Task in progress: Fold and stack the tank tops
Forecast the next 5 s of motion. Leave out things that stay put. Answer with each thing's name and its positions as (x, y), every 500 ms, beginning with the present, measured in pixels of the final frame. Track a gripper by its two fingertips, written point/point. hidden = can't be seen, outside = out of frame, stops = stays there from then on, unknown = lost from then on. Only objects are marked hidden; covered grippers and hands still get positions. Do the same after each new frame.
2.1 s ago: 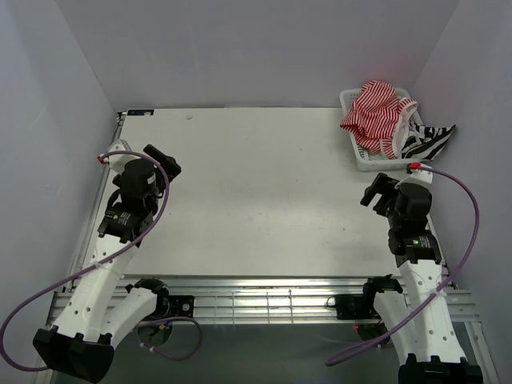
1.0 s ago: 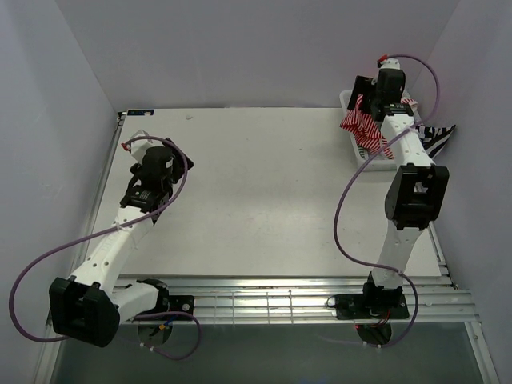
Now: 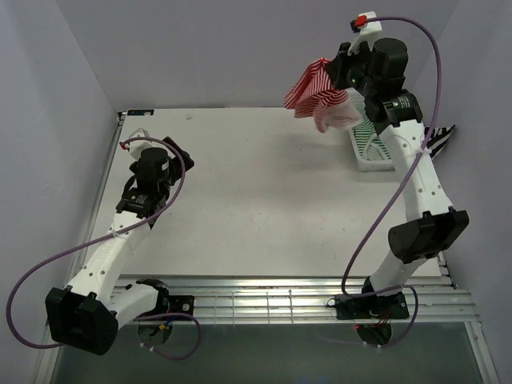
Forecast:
red and white striped tank top: (322, 96) (262, 180) (255, 206) (255, 206) (255, 206) (257, 205) (258, 205) (258, 198) (259, 169) (262, 118) (264, 117)
robot's left gripper: (165, 169)/(186, 154) (161, 173)/(182, 156) (185, 215)/(205, 201) (212, 245)/(233, 235) (216, 233)/(236, 224) (230, 232)/(230, 232) (233, 222)/(233, 222) (227, 167)/(227, 167) (206, 98)/(206, 98) (211, 19)/(211, 19) (184, 119)/(184, 119)
robot's right gripper: (328, 66)/(328, 66) (304, 141)/(321, 140) (282, 197)/(305, 191) (268, 228)/(289, 224) (261, 230)/(283, 228) (260, 233)/(281, 230) (272, 229)/(272, 229) (286, 194)/(286, 194) (308, 123)/(309, 123) (319, 50)/(319, 50) (277, 159)/(277, 158)

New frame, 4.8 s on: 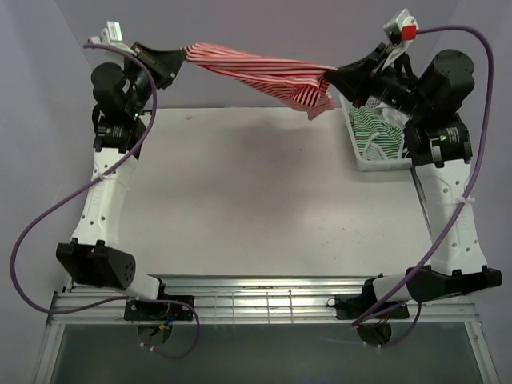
red and white striped tank top: (268, 77) (257, 192) (257, 193) (257, 193) (266, 199) (268, 210) (268, 210) (268, 207) (265, 185) (262, 163) (257, 167)
robot's left gripper: (185, 51)/(185, 51) (161, 181)/(178, 164) (184, 188)/(200, 172) (201, 209)/(218, 193) (202, 190)/(220, 177) (182, 179)/(202, 166) (185, 190)/(204, 178) (197, 180)/(204, 175) (201, 177)/(201, 177) (189, 133)/(189, 133) (150, 93)/(150, 93)
robot's right gripper: (323, 72)/(323, 72) (256, 237)/(269, 227) (271, 174)/(290, 170) (276, 181)/(295, 179) (285, 220)/(304, 221) (281, 166)/(303, 164) (279, 138)/(298, 132) (281, 153)/(300, 147) (292, 151)/(292, 151) (312, 108)/(312, 108) (349, 91)/(350, 91)

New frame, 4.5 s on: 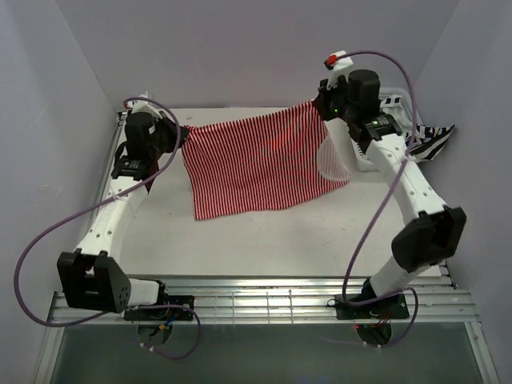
red and white striped tank top: (262, 162) (257, 167) (253, 171) (251, 83) (254, 154) (261, 170) (261, 170) (261, 170) (259, 174) stops
robot's left gripper: (187, 130)/(187, 130) (148, 92)/(148, 92) (166, 78)/(166, 78) (171, 53)/(171, 53) (172, 174)/(192, 168) (161, 153)/(180, 139) (210, 176)/(228, 166) (204, 187)/(223, 176) (192, 189)/(211, 177) (171, 193)/(191, 177) (170, 222)/(188, 206)
robot's right gripper: (315, 102)/(315, 102) (352, 92)/(352, 92) (329, 90)/(329, 90) (323, 64)/(323, 64) (301, 194)/(309, 189) (294, 169)/(317, 160) (301, 179)/(324, 173) (310, 185)/(333, 181) (346, 212)/(372, 216) (303, 201)/(326, 194) (285, 222)/(306, 212)

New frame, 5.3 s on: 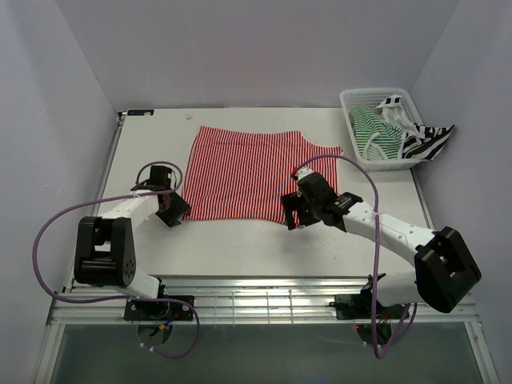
red and white striped tank top: (258, 176) (258, 176) (258, 176) (260, 181) (262, 192) (264, 187) (264, 185) stops
robot's left gripper: (179, 222)/(188, 213) (185, 215)/(185, 215) (185, 215)/(185, 215) (184, 216)/(184, 216) (182, 219)/(182, 219) (185, 199)/(185, 199) (188, 184)/(188, 184) (191, 183)/(191, 183) (192, 176)/(192, 176) (194, 178)/(194, 178) (186, 176)/(204, 160)
robot's right gripper: (286, 222)/(309, 215) (287, 229)/(309, 222) (292, 227)/(303, 224) (299, 228)/(299, 228) (303, 245)/(303, 245) (306, 228)/(306, 228) (308, 210)/(308, 210) (307, 206)/(308, 206) (308, 199)/(308, 199) (307, 199)/(307, 199) (298, 193)/(320, 191)

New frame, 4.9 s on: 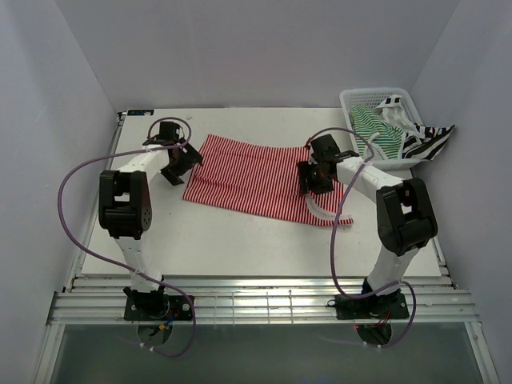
red and white striped tank top: (264, 182) (264, 182) (264, 182) (264, 182) (262, 192) (259, 204) stops
robot's left gripper: (184, 182)/(201, 166) (195, 181)/(214, 166) (197, 187)/(216, 172) (198, 189)/(216, 175) (192, 202)/(210, 187) (183, 213)/(203, 197) (178, 175)/(197, 159) (180, 163)/(199, 153) (191, 162)/(197, 159) stops
robot's right gripper: (300, 194)/(315, 193) (298, 218)/(319, 215) (303, 220)/(323, 220) (316, 221)/(336, 224) (317, 224)/(337, 227) (318, 229)/(339, 233) (311, 186)/(331, 186) (287, 153)/(307, 151) (285, 155)/(305, 154) (283, 162)/(303, 162) (287, 165)/(300, 165)

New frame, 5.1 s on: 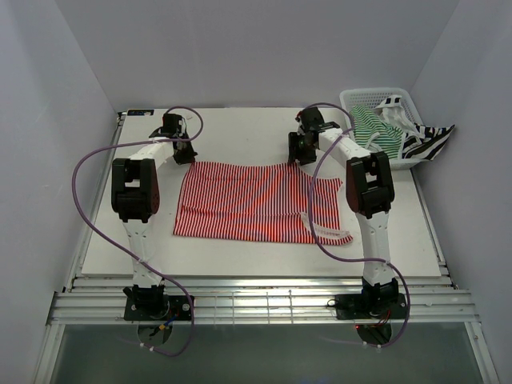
robot's left gripper: (195, 161)/(195, 161) (194, 161)/(194, 161) (195, 160)/(195, 160) (192, 165)/(192, 165) (191, 177)/(191, 177) (190, 163)/(190, 163) (191, 171)/(191, 171) (190, 178)/(190, 178) (190, 188)/(190, 188) (191, 190)/(191, 190) (178, 192)/(199, 186)
robot's right gripper: (289, 164)/(299, 165) (297, 161)/(298, 161) (297, 157)/(297, 157) (300, 167)/(301, 167) (302, 178)/(302, 178) (302, 185)/(302, 185) (302, 185)/(302, 185) (303, 187)/(303, 187) (303, 196)/(303, 196) (302, 197)/(303, 197) (300, 205)/(307, 204)

